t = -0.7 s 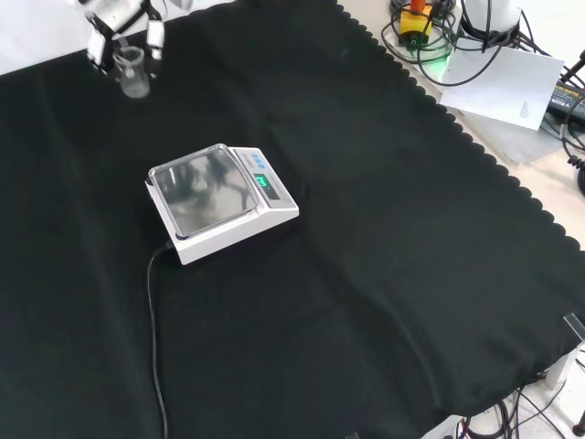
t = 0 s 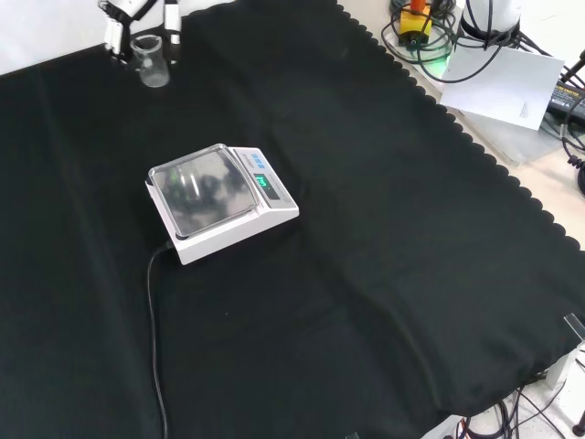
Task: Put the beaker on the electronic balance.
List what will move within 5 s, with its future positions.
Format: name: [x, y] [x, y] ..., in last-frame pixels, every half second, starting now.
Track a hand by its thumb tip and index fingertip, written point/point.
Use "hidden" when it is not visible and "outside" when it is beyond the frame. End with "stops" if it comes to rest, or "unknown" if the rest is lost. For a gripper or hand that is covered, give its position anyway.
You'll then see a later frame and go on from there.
clear glass beaker: [151, 61] [176, 70] [190, 88] [191, 113] [197, 129] [202, 143] [208, 152] [211, 158] [206, 160] stops
five-fingered robot hand: [173, 62]/[133, 64] [199, 68]/[161, 74] [213, 85]/[177, 94] [214, 109]/[178, 120] [219, 124]/[184, 137] [224, 139]/[190, 152] [229, 147]/[197, 162] [231, 152]/[200, 167] [226, 155]/[196, 170] stops

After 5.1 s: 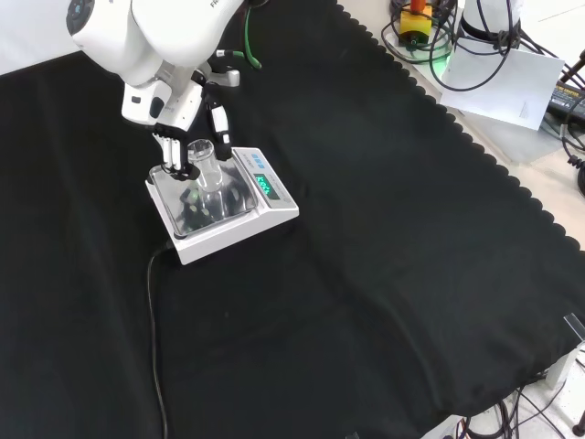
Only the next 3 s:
clear glass beaker: [206, 165] [209, 164] [218, 164] stops
five-fingered robot hand: [226, 157]/[196, 174] [232, 160]/[198, 178] [243, 159]/[188, 188] [250, 160]/[183, 196] [254, 153]/[183, 192] [260, 133]/[183, 171] [268, 108]/[186, 145]

